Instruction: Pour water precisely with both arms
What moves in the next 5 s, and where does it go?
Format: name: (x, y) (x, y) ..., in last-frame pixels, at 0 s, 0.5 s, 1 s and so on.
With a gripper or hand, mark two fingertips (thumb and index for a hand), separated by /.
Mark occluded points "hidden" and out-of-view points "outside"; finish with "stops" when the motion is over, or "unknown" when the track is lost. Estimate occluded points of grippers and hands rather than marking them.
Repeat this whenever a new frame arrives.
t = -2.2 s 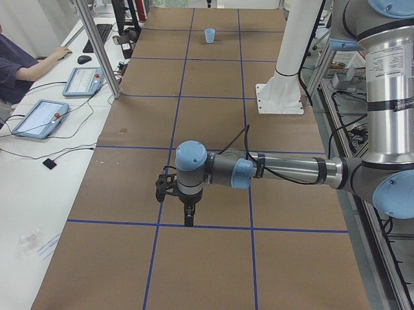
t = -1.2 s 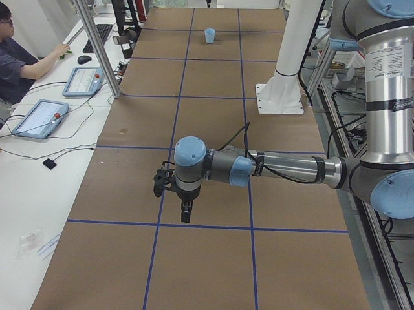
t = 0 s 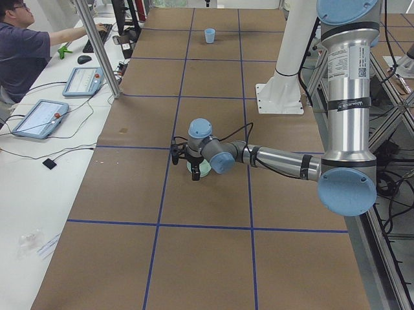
pale green bowl: (199, 168) (199, 168) (199, 167) (200, 163) (192, 131) (188, 108) (192, 98) (194, 94) stops
human hand: (102, 28)/(107, 28) (100, 27)/(105, 26) (78, 26)/(82, 23) (26, 26)/(23, 20) (30, 24)/(25, 17) (33, 23)/(27, 16) (34, 23)/(28, 16) (35, 24)/(29, 16) (37, 24)/(30, 16) stops
robot's left gripper: (194, 179)/(192, 162) (199, 179)/(197, 163) (202, 179)/(200, 166) (204, 171)/(204, 171) (200, 150)/(200, 150) (191, 105)/(191, 104) (197, 96)/(197, 96) (199, 100)/(198, 98) (197, 96)/(193, 88) (192, 88)/(187, 77) (194, 89)/(188, 78)

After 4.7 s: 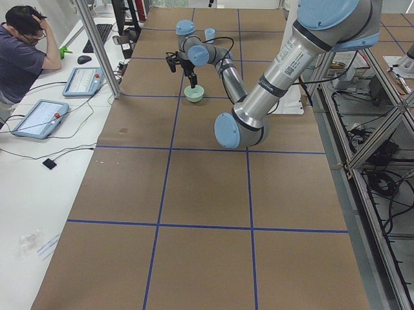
human hand: (39, 25)/(32, 16) (39, 25)/(33, 16) (40, 25)/(34, 17) (41, 26)/(35, 17) (43, 27)/(38, 19) (44, 29)/(40, 20) (50, 24)/(50, 15) (49, 23)/(49, 14) (45, 23)/(45, 15) (41, 23)/(41, 15) (41, 22)/(42, 14)
robot's left gripper: (193, 88)/(187, 77) (194, 89)/(188, 78) (193, 91)/(187, 80) (193, 92)/(187, 81) (193, 93)/(187, 82) (194, 96)/(188, 85) stops
robot's right gripper: (210, 6)/outside (214, 12)/(216, 6) (215, 22)/(218, 17) (217, 30)/(219, 24) (216, 32)/(218, 25) (217, 35)/(219, 28) (216, 39)/(219, 31) (216, 40)/(218, 33) stops

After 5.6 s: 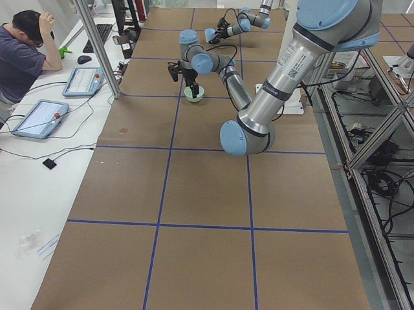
light blue cup: (210, 36) (210, 35) (210, 34) (206, 32) (202, 29) (197, 27) (192, 33) (193, 39) (195, 45) (196, 52) (197, 59)
human hand: (41, 21)/(44, 14) (41, 19)/(43, 12) (40, 18)/(43, 11) (39, 18)/(41, 11) (38, 19)/(40, 11) (37, 19)/(38, 12) (35, 19)/(35, 12) (33, 20)/(32, 12) (31, 20)/(30, 12) (30, 22)/(29, 14) (33, 24)/(30, 18)
robot's left gripper: (194, 98)/(188, 87) (194, 98)/(188, 88) (195, 100)/(189, 89) (195, 100)/(189, 89) (195, 100)/(189, 89) (195, 99)/(189, 89) (195, 99)/(189, 89) (194, 99)/(188, 88) (191, 103)/(187, 91) (185, 113)/(183, 101) (179, 122)/(178, 109)
robot's right gripper: (210, 42)/(213, 34) (208, 40)/(212, 32) (208, 39)/(211, 31) (206, 38)/(209, 32) (201, 33)/(203, 26) (196, 32)/(196, 26) (192, 40)/(189, 34) (189, 50)/(185, 45) (195, 57)/(189, 53) (200, 63)/(192, 59) (203, 72)/(195, 68)

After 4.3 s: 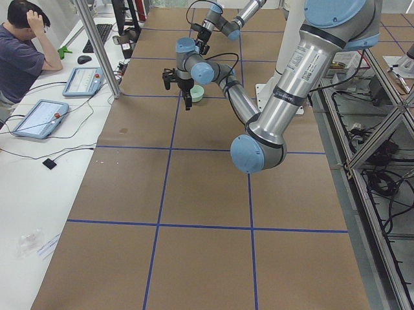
light blue cup: (196, 50) (197, 57) (197, 64) (198, 69) (198, 71) (198, 73) (199, 74) (199, 74) (199, 74) (196, 62) (193, 48)
human hand: (29, 21)/(28, 12) (32, 23)/(30, 16) (35, 26)/(31, 20) (37, 28)/(32, 23) (38, 27)/(33, 20) (39, 26)/(33, 18) (40, 27)/(35, 20) (41, 29)/(38, 25) (42, 32)/(40, 30) (38, 30)/(37, 26) (34, 27)/(33, 22)
robot's left gripper: (188, 110)/(185, 98) (181, 119)/(180, 107) (176, 127)/(176, 114) (175, 129)/(175, 116) (174, 130)/(173, 116) stops
robot's right gripper: (199, 61)/(192, 57) (202, 69)/(194, 65) (204, 76)/(195, 72) (205, 79)/(196, 75) (206, 80)/(197, 76) (207, 81)/(198, 77) (207, 82)/(197, 78) (207, 80)/(197, 76) (206, 80)/(196, 75) (204, 77)/(195, 71) (196, 62)/(190, 54)

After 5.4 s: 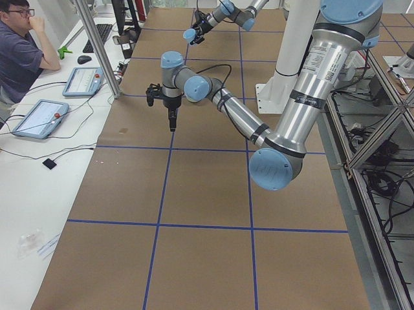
light blue cup: (190, 36) (192, 31) (194, 27) (196, 30) (198, 32) (200, 34) stops
robot's right gripper: (191, 44)/(190, 37) (190, 35)/(192, 28) (191, 32)/(195, 26) (194, 34)/(197, 29) (197, 36)/(200, 31) (198, 38)/(201, 32) (200, 38)/(203, 31) (200, 38)/(203, 31) (201, 37)/(204, 30) (202, 35)/(204, 28) (203, 32)/(205, 25)

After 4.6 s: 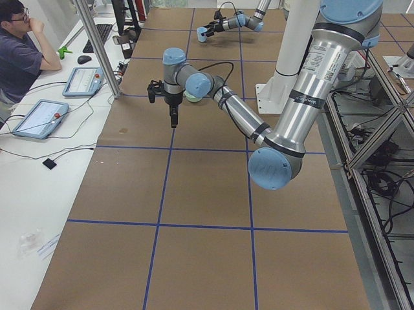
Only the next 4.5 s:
robot's left gripper: (174, 128)/(173, 114) (174, 127)/(173, 114) (177, 121)/(177, 107) (188, 111)/(187, 98) (193, 105)/(191, 92) (195, 101)/(193, 89) (198, 104)/(197, 93) (199, 102)/(198, 97) (198, 98)/(197, 98) (192, 91)/(191, 91)
robot's right gripper: (203, 34)/(205, 27) (203, 31)/(205, 24) (201, 26)/(202, 18) (192, 16)/(192, 8) (192, 10)/(192, 3) (194, 10)/(193, 4) stops

